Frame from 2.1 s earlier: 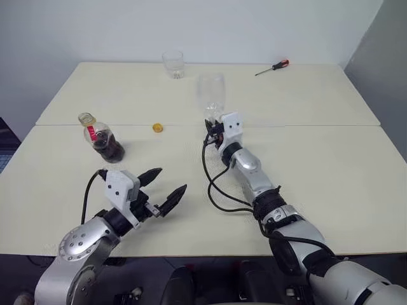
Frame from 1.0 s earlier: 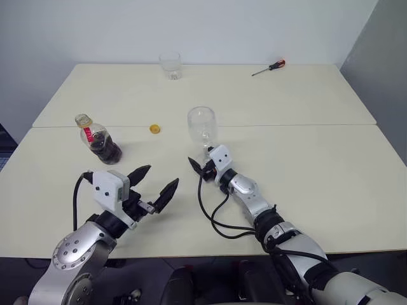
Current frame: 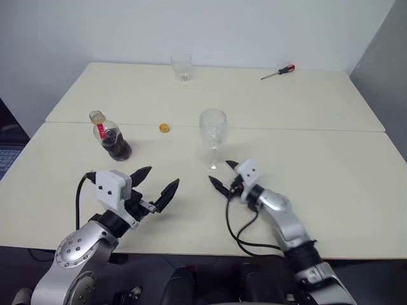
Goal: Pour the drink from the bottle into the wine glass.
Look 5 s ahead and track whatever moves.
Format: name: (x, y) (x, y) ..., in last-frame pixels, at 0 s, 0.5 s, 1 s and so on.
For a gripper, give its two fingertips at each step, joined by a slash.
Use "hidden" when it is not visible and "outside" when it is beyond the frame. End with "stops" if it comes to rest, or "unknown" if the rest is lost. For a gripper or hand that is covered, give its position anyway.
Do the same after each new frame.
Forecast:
plastic drink bottle with red label: (111, 137) (107, 139) (108, 139) (108, 139) (108, 139) (108, 139) (112, 133) (113, 131) (149, 88) (163, 89) (177, 90)
left gripper: (152, 166)/(179, 179) (131, 171)/(161, 176) (101, 162)/(135, 162) (78, 144)/(113, 145) (91, 136)/(122, 135) (91, 130)/(121, 128) (103, 128)/(121, 125) (104, 126)/(121, 124) (142, 86)/(161, 89) (159, 82)/(171, 95) (175, 78)/(182, 100)
right gripper: (209, 175)/(226, 161) (237, 190)/(254, 170) (240, 192)/(256, 167) (240, 194)/(256, 167) (239, 201)/(254, 172) (240, 200)/(256, 171) (240, 196)/(257, 169) (239, 191)/(257, 165) (231, 146)/(251, 120) (227, 134)/(248, 111) (223, 122)/(244, 102)

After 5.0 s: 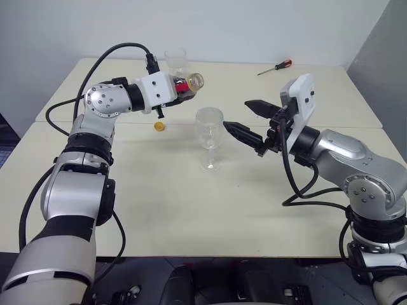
plastic drink bottle with red label: (177, 90) (174, 91) (177, 93) (176, 90) (177, 88) (176, 85) (176, 83) (176, 84) (176, 83) (179, 89) (181, 100)
left gripper: (175, 78)/(182, 100) (174, 79)/(176, 104) (179, 80)/(176, 105) (181, 78)/(173, 101) (183, 76)/(171, 97) (184, 74)/(171, 95) (184, 71)/(171, 93) (183, 72)/(171, 94) (183, 71)/(170, 93) (185, 76)/(176, 99) (183, 87)/(181, 112)
right gripper: (223, 122)/(244, 102) (223, 119)/(244, 100) (218, 126)/(239, 105) (217, 131)/(237, 109) (217, 132)/(237, 111) (217, 132)/(237, 111) (218, 132)/(238, 111) (219, 132)/(238, 111) (219, 133)/(238, 112) (219, 136)/(237, 114) (219, 139)/(237, 117)

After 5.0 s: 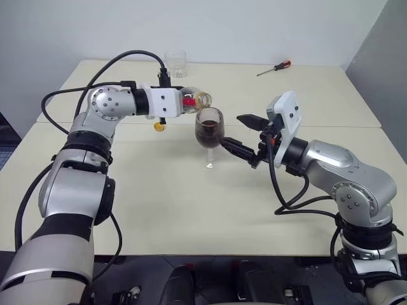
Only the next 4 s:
plastic drink bottle with red label: (181, 100) (181, 93) (172, 88) (136, 102) (97, 123) (107, 126) (116, 126) (121, 127) (123, 127)
left gripper: (183, 87)/(181, 112) (179, 80)/(184, 105) (165, 81)/(180, 97) (127, 97)/(147, 105) (87, 121)/(108, 119) (96, 121)/(119, 120) (104, 120)/(130, 119) (107, 133)/(137, 132) (117, 164)/(144, 163)
right gripper: (219, 139)/(237, 117) (218, 139)/(236, 117) (218, 141)/(235, 118) (219, 158)/(236, 133) (222, 174)/(238, 147) (220, 169)/(237, 143) (219, 163)/(237, 138) (230, 168)/(249, 147) (254, 183)/(275, 167)

